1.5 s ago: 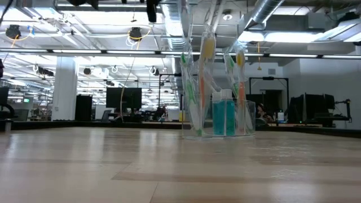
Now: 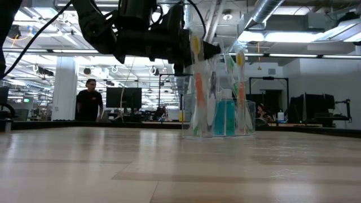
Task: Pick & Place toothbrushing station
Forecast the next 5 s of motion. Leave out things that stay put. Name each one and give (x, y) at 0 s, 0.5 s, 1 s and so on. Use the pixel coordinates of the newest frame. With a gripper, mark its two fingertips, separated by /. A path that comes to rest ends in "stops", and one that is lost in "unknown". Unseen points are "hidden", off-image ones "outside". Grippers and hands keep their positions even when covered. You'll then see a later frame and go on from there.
robot's left gripper: (219, 49)/(219, 49) (219, 55)/(221, 50) (216, 29)/(218, 13) outside outside outside outside outside (95, 16)/(87, 1) (100, 37)/(94, 23) (100, 52)/(95, 38)
robot's right gripper: outside outside outside outside outside outside outside outside outside/(299, 5) (292, 51)/(285, 63) (292, 54)/(283, 67)

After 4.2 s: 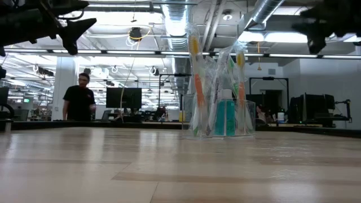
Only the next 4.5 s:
robot's left gripper: (97, 19)/(89, 5) (100, 42)/(93, 29) (101, 54)/(95, 40) (95, 28)/(87, 12) (95, 27)/(86, 11) (95, 27)/(86, 11) (95, 27)/(87, 11) (99, 35)/(91, 20) (102, 46)/(95, 31) (103, 52)/(97, 38)
robot's right gripper: (299, 15)/(291, 27) (291, 54)/(284, 67) (292, 54)/(283, 67) (291, 41)/(281, 55) (293, 39)/(282, 54) (290, 43)/(281, 57) stops

